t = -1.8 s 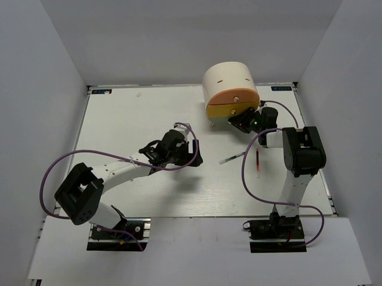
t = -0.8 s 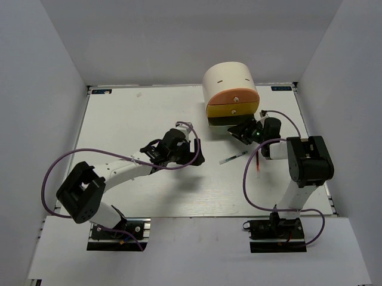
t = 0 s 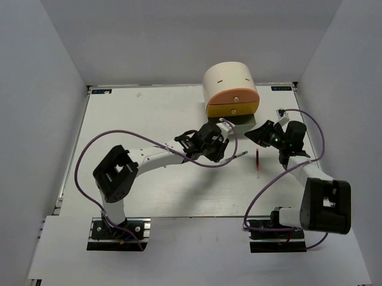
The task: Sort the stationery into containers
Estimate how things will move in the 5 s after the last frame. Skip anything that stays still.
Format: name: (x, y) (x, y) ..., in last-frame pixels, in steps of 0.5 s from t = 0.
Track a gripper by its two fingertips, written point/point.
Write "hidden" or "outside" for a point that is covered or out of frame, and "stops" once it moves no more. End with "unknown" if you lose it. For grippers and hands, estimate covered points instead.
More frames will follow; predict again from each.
robot's left gripper: (218, 153)/(223, 156) (223, 157)/(230, 163) (224, 154)/(231, 161) (229, 159)/(234, 165) (230, 162)/(231, 164) (219, 156)/(220, 157) (226, 132)/(226, 133) (224, 118)/(225, 119) (225, 119)/(226, 120) (223, 118)/(225, 123) (219, 109)/(227, 122)
robot's right gripper: (246, 133)/(246, 134) (262, 133)/(263, 133) (266, 135)/(266, 135) (266, 135)/(266, 135) (263, 135)/(267, 135) (263, 135)/(268, 135) (263, 135)/(269, 135) (263, 135)/(268, 135) (263, 136)/(268, 137) (262, 136)/(268, 137) (260, 138)/(265, 137)

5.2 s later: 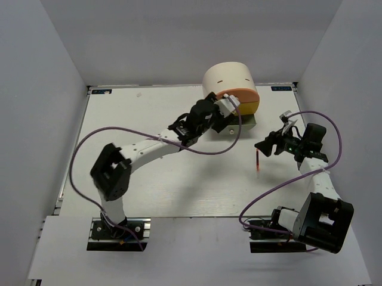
red pen: (258, 163) (258, 163) (258, 163) (258, 163) (257, 163) (255, 164) (244, 144) (237, 114) (233, 114) (227, 124) (226, 124)
robot's left gripper: (213, 103)/(226, 117) (181, 140)/(199, 149) (174, 147)/(193, 151) stops
robot's right gripper: (255, 144)/(265, 138) (257, 151)/(268, 146) (257, 157)/(262, 156) (258, 160)/(264, 160) (253, 160)/(259, 159) (254, 161)/(254, 161) (241, 142)/(241, 142) (233, 109)/(233, 109) (229, 114)/(229, 114) (228, 122)/(228, 117) (227, 123)/(227, 123)

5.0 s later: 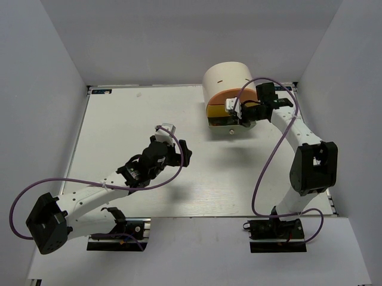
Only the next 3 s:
robot's right gripper: (227, 123)/(227, 123) (226, 135)/(226, 135) (226, 128)/(226, 128) (229, 123)/(229, 123) (230, 118)/(230, 118) (225, 135)/(227, 127) (228, 131)/(241, 122)

